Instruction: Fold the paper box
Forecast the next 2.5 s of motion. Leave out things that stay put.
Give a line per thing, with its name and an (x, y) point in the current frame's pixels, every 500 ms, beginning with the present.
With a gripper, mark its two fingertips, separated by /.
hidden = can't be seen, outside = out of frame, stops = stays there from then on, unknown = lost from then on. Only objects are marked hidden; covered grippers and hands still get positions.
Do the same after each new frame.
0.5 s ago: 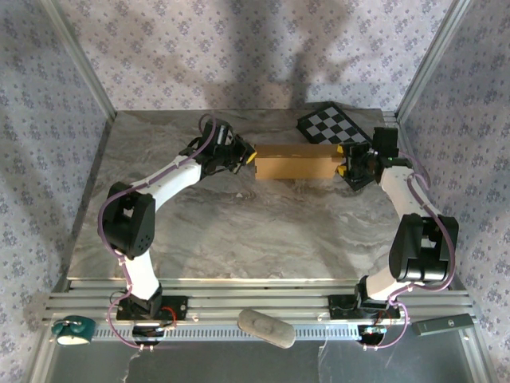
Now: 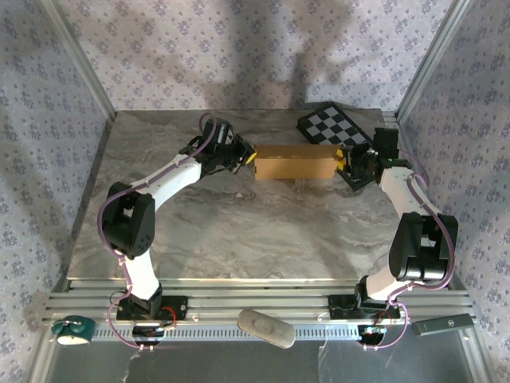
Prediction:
brown cardboard box: (296, 162) (282, 177) stops
robot's left gripper: (253, 155)/(253, 155) (222, 200)/(235, 186) (160, 184)/(184, 166) (143, 203)/(172, 201) (146, 187)/(174, 185) (141, 186)/(168, 182)
robot's right gripper: (338, 155)/(338, 162) (329, 192)/(334, 209) (362, 170)/(387, 190) (345, 197)/(374, 203) (344, 181)/(370, 185) (337, 181)/(364, 182)

